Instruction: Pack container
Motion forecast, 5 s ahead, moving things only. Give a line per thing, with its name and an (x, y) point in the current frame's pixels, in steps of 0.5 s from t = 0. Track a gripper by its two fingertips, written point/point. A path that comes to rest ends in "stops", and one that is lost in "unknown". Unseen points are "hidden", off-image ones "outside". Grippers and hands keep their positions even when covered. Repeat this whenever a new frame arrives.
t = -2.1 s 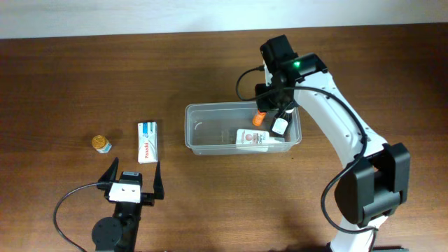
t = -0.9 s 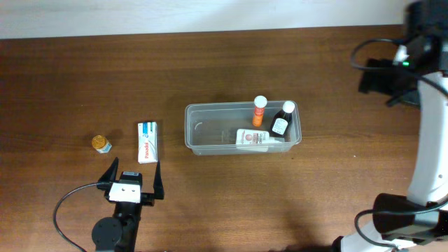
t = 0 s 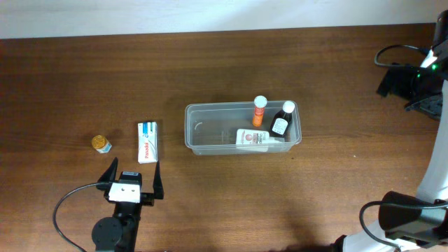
white Panadol box: (147, 142) (147, 142) (147, 142) (147, 142) (147, 142) (147, 142) (147, 142) (147, 141) (151, 133) (164, 116) (189, 113)
robot's left gripper: (118, 160)/(156, 163) (111, 152)/(153, 156) (105, 137)/(148, 146) (122, 119)/(158, 121) (134, 138)/(166, 137) (137, 152)/(167, 150) (133, 151)/(164, 149) (143, 149)/(153, 148) (140, 139)/(151, 138) (146, 114)/(158, 112) (192, 113)/(202, 119)

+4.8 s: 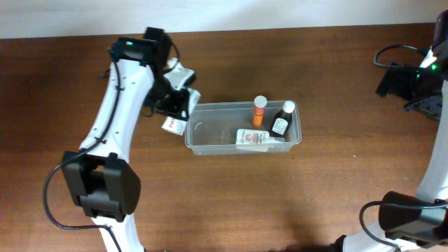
white Panadol box: (181, 111) (200, 116) (215, 120) (213, 125) (211, 131) stops
robot's left gripper: (174, 116)/(184, 118) (210, 113)/(217, 122) (210, 119)/(217, 129) (210, 126)/(217, 135) (210, 126)/(217, 137) (209, 118)/(219, 131) (142, 81)/(177, 91) (63, 117)/(98, 100) (83, 140)/(112, 123) (85, 158)/(114, 141) (85, 156)/(113, 139)

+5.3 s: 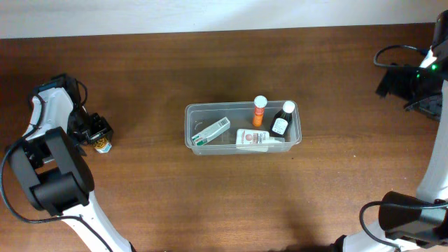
small jar with gold lid: (102, 144) (99, 147) (98, 148) (98, 148) (101, 142) (120, 110) (177, 109) (223, 112) (224, 125) (227, 134) (226, 136)
robot's left gripper: (88, 155)/(110, 142) (92, 153)/(107, 144) (93, 155)/(107, 146) (95, 154)/(105, 148) (95, 150)/(106, 143) (116, 108)/(127, 103) (199, 102)/(211, 103) (221, 112)/(233, 114) (220, 124)/(231, 127) (222, 132)/(235, 136) (221, 136)/(234, 139)

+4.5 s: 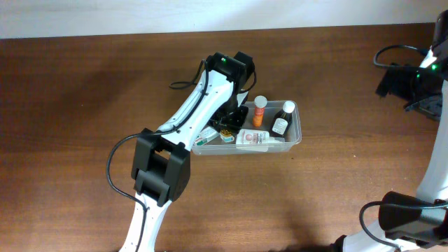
robot's left gripper: (222, 132)/(235, 136) (221, 136)/(234, 139) (221, 136)/(234, 139) (219, 130)/(235, 134) (201, 103)/(227, 110) (155, 131)/(197, 140) (136, 159)/(181, 164) (147, 143)/(189, 153) (146, 153)/(181, 166) (126, 158)/(164, 165) (116, 163)/(155, 165)

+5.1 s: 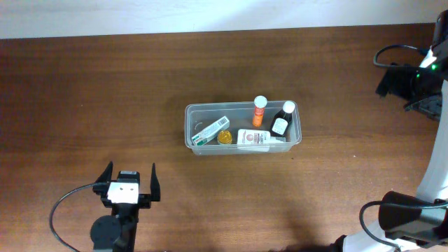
robot's left gripper: (114, 163)/(152, 165) (107, 155)/(148, 157) (113, 160)/(152, 162) stops
robot's right gripper: (382, 93)/(422, 112) (382, 93)/(422, 112) (382, 93)/(422, 112) (382, 93)/(422, 112) (382, 93)/(422, 112) (384, 92)/(425, 112) (398, 102)/(444, 124) (336, 139)/(371, 145) (333, 139)/(368, 141) (332, 143)/(367, 144) (326, 148)/(359, 151)

